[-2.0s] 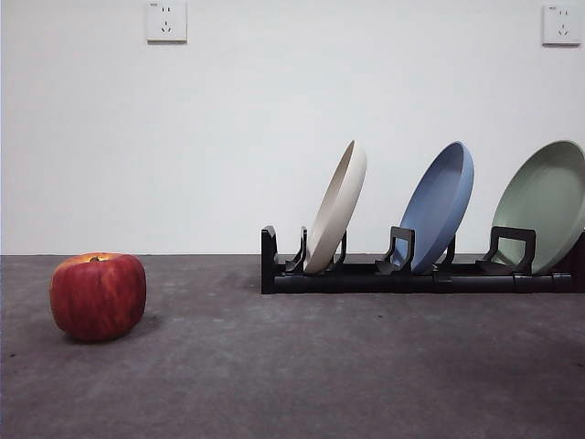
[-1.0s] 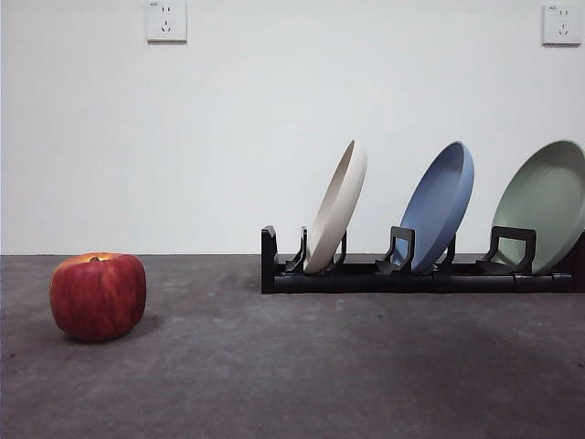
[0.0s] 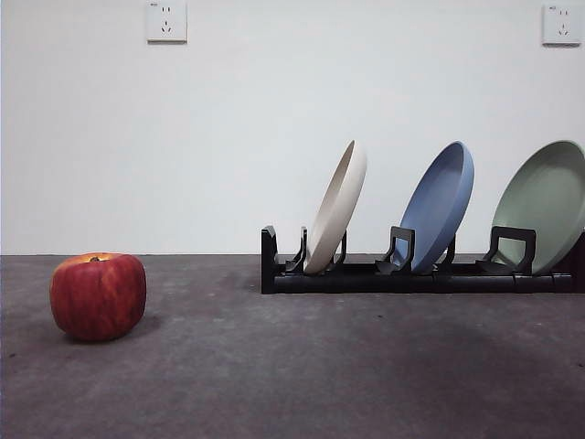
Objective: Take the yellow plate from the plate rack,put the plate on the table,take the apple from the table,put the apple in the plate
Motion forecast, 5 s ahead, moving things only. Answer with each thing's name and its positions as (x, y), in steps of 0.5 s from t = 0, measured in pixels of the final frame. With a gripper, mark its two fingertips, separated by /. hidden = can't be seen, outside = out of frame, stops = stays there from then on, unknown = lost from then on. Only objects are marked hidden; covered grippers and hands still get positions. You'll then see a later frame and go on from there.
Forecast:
left gripper: outside outside outside outside outside outside (62, 8)/(96, 0) outside (307, 86)/(359, 43) (327, 160)/(381, 132) (332, 182)/(383, 164)

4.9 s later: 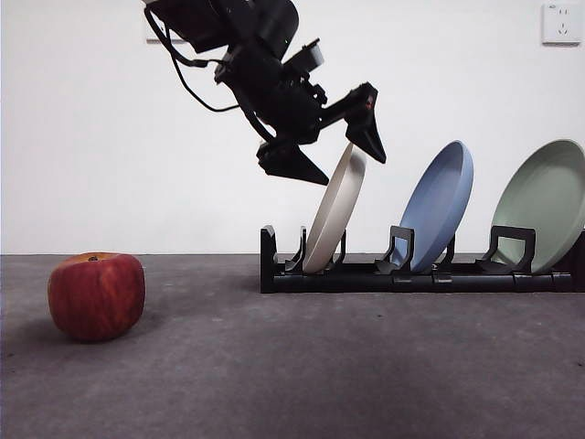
pale yellow plate: (336, 207) (335, 207) (330, 196) (305, 85) (278, 68) (317, 263) (317, 335) (318, 340) stops
left gripper: (329, 183)/(385, 163) (350, 174)/(368, 176) (337, 149)/(354, 152) (312, 31)/(327, 34) (293, 22)/(300, 30) (320, 273)/(324, 293) (323, 349)/(330, 374) (323, 197)/(349, 207) (323, 119)/(359, 122) outside outside
right gripper: outside outside outside outside outside outside outside outside outside (402, 0)/(441, 9) (180, 0)/(256, 56)

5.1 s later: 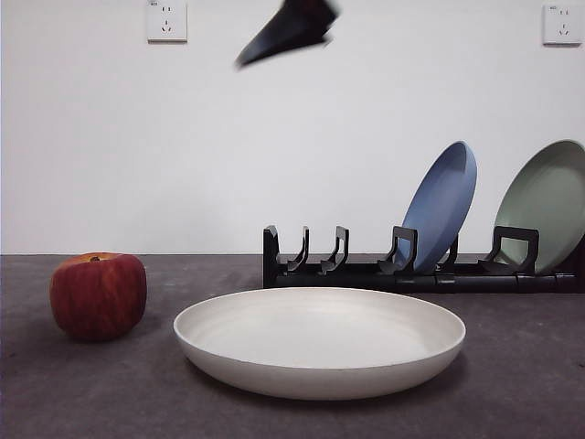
red apple: (98, 296) (98, 296) (98, 296) (101, 296) (161, 117) (294, 105) (328, 286) (330, 303) (328, 304) stops
right gripper: (154, 0)/(236, 66) (40, 198)/(142, 222) (47, 311)/(156, 308) (53, 309)/(146, 304) (120, 116)/(198, 138) (259, 112)/(334, 117) (289, 297)/(374, 283) (289, 314)/(377, 305) (277, 316)/(377, 321) (311, 215)/(401, 224) (430, 4)/(496, 49)

